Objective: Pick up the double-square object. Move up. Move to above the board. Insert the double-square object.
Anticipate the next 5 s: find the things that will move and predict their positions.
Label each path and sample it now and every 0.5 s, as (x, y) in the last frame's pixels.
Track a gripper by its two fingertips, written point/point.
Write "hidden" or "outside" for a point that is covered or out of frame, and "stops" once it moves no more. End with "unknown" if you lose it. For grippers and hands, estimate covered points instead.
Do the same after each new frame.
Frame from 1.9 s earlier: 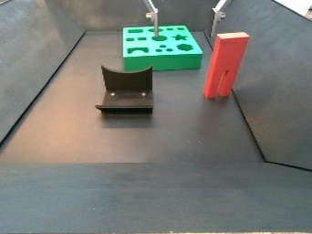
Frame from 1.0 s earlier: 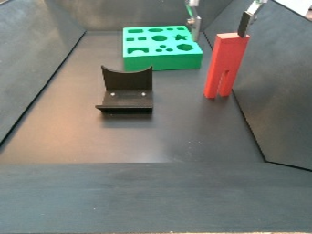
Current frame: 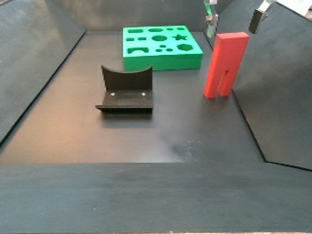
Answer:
red double-square peg: (226, 64) (224, 64) (224, 64) (224, 64) (224, 64) (223, 64) (227, 63) (230, 60) (232, 50) (234, 31) (235, 13)
gripper: (213, 36)/(249, 32) (207, 35)/(243, 33) (203, 40)/(237, 39) (206, 43)/(240, 41) (209, 47)/(243, 44) (214, 52)/(234, 50) (221, 51)/(236, 50) (223, 51)/(238, 50) (227, 37)/(242, 36) (231, 10)/(248, 11) outside

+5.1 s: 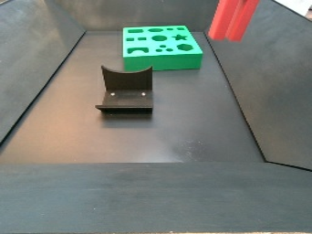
red double-square peg: (235, 10) (229, 5) (197, 1) hidden hidden hidden (152, 3) (144, 5) (135, 8) (132, 11) (136, 13)

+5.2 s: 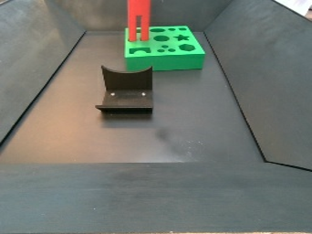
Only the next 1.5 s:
red double-square peg: (139, 14) (139, 18) (140, 21) (140, 23)
gripper: outside (136, 6)/(148, 6) (136, 8)/(147, 8) (133, 15)/(145, 16)

